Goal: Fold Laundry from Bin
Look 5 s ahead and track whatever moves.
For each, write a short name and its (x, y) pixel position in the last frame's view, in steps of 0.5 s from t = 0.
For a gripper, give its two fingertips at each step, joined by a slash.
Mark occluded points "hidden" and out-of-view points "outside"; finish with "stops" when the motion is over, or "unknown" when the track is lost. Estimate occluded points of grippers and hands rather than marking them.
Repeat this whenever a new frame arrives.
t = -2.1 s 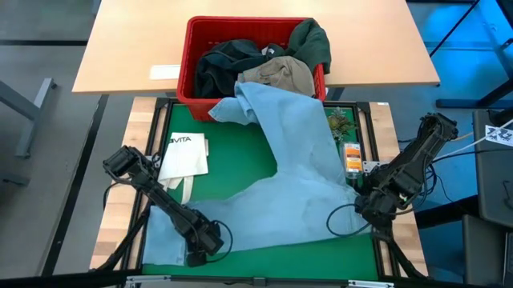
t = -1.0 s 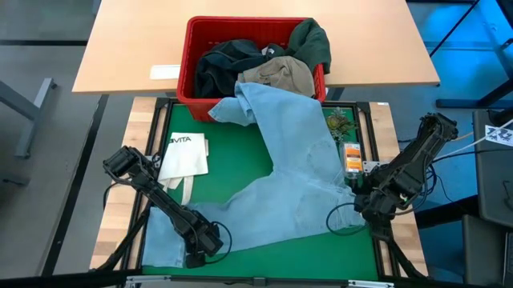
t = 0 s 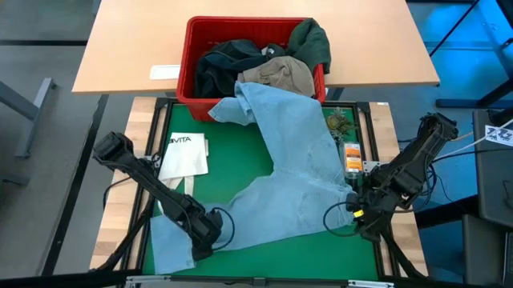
left gripper: (204, 246)/(208, 243) (201, 248)/(213, 239) (211, 233)/(225, 219) (236, 198)/(245, 178) (244, 161)/(247, 140) (240, 129)/(237, 110) (235, 97)/(226, 80) (241, 90)/(232, 74) (244, 87)/(240, 80) (248, 82)/(245, 78) (252, 76)/(250, 73)
right gripper: (347, 206)/(353, 188) (345, 206)/(352, 187) (344, 206)/(351, 186) (343, 206)/(350, 186) (342, 206)/(349, 186) (340, 206)/(348, 186) (339, 206)/(347, 186) (338, 206)/(346, 186) (338, 206)/(346, 186) (335, 202)/(344, 183) (331, 197)/(342, 181)

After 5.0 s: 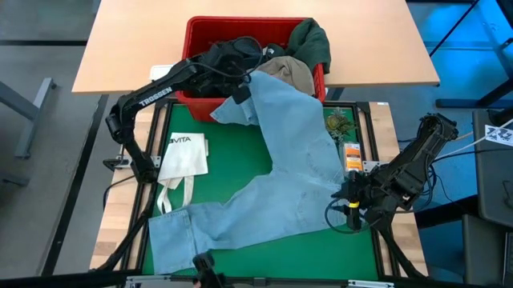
light blue jeans: (273, 181) (273, 186) (273, 193) (273, 195) (272, 197) (272, 198) (272, 198) (272, 200) (271, 203) stops
left gripper: (252, 76)/(250, 73) (264, 98)/(263, 95) (268, 114)/(268, 110) (269, 119)/(269, 116) (268, 125)/(268, 122) (267, 128)/(267, 125) (267, 128)/(267, 125) (264, 137)/(264, 133) (256, 152)/(257, 149) (258, 160)/(261, 148) (253, 167)/(259, 147)
right gripper: (331, 197)/(342, 181) (322, 194)/(325, 182) (318, 167)/(321, 156) (317, 150)/(321, 139) (321, 144)/(327, 131) (317, 152)/(324, 134) (313, 157)/(325, 138) (323, 147)/(327, 140) (333, 142)/(334, 139) stops

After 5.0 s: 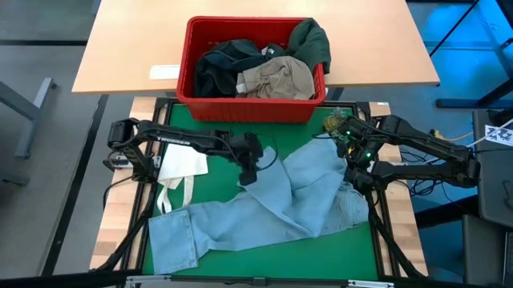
light blue jeans: (271, 204) (271, 204) (271, 204) (271, 204) (271, 203) (269, 200) (263, 194) (260, 192) (259, 193) stops
left gripper: (253, 167)/(259, 147) (239, 191)/(246, 171) (237, 194)/(245, 175) (238, 189)/(241, 183) (238, 172)/(240, 168) (230, 147)/(231, 144) (196, 118)/(196, 115) (184, 113)/(183, 110) (180, 133)/(180, 130) (176, 159)/(177, 156) (173, 175)/(175, 172)
right gripper: (334, 142)/(336, 138) (334, 142)/(336, 138) (334, 142)/(336, 138) (334, 141)/(335, 138) (332, 140)/(333, 137) (328, 139)/(330, 136) (307, 146)/(309, 142) (286, 145)/(287, 142) (277, 146)/(279, 142) (272, 147)/(274, 142) (282, 144)/(283, 137)

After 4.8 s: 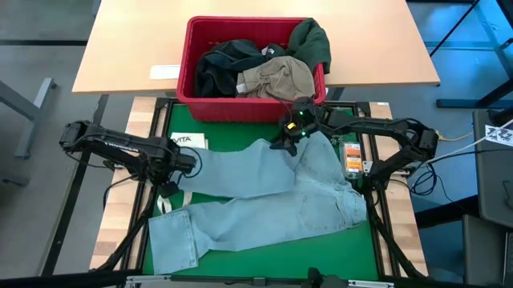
light blue jeans: (258, 197) (259, 196) (259, 196) (259, 196) (259, 196) (261, 195) (263, 190) stops
left gripper: (174, 174)/(176, 171) (172, 177)/(174, 174) (172, 178)/(173, 174) (172, 178)/(173, 174) (172, 178)/(173, 174) (172, 178)/(173, 174) (172, 177)/(173, 174) (172, 176)/(173, 173) (171, 177)/(174, 172) (171, 177)/(179, 168) (173, 171)/(181, 158)
right gripper: (269, 147)/(271, 142) (302, 140)/(302, 130) (319, 144)/(316, 130) (324, 147)/(324, 133) (325, 147)/(326, 137) (327, 138)/(328, 135) (330, 125)/(331, 122) (331, 121)/(332, 118) (331, 124)/(332, 120) (331, 126)/(333, 119) (329, 133)/(334, 121)

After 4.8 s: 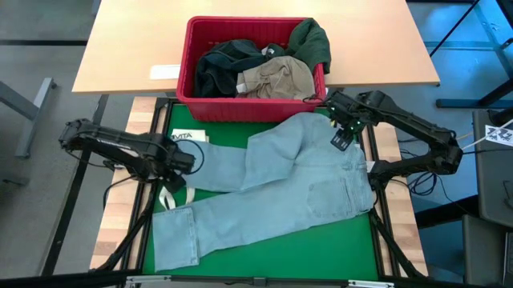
left gripper: (172, 177)/(184, 163) (174, 162)/(175, 151) (176, 148)/(165, 139) (176, 143)/(157, 138) (171, 151)/(150, 149) (167, 151)/(148, 150) (163, 150)/(153, 149) (164, 145)/(157, 144) (163, 143)/(151, 141) (166, 148)/(148, 146) (165, 151)/(155, 149)
right gripper: (330, 129)/(335, 118) (327, 139)/(331, 126) (325, 149)/(328, 133) (322, 158)/(324, 141) (320, 165)/(322, 148) stops

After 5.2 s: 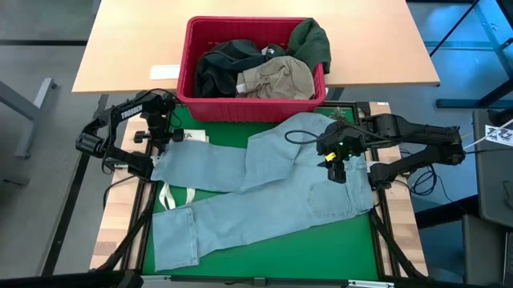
light blue jeans: (263, 186) (262, 186) (258, 180) (254, 176) (254, 176) (254, 176) (253, 176) (256, 186) (256, 187) stops
left gripper: (163, 150)/(159, 150) (161, 138)/(158, 138) (146, 120)/(143, 119) (132, 106)/(129, 105) (131, 105)/(128, 105) (131, 105)/(127, 104) (130, 105)/(127, 104) (127, 104)/(123, 103) (133, 107)/(125, 105) (148, 114)/(133, 109) (165, 119)/(150, 111)
right gripper: (317, 166)/(321, 150) (317, 166)/(321, 150) (317, 164)/(320, 152) (317, 159)/(318, 156) (317, 177)/(319, 174) (318, 195)/(319, 192) (319, 214)/(320, 210) (330, 221)/(332, 218) (325, 224)/(325, 216) (315, 225)/(314, 209) (311, 219)/(311, 203)

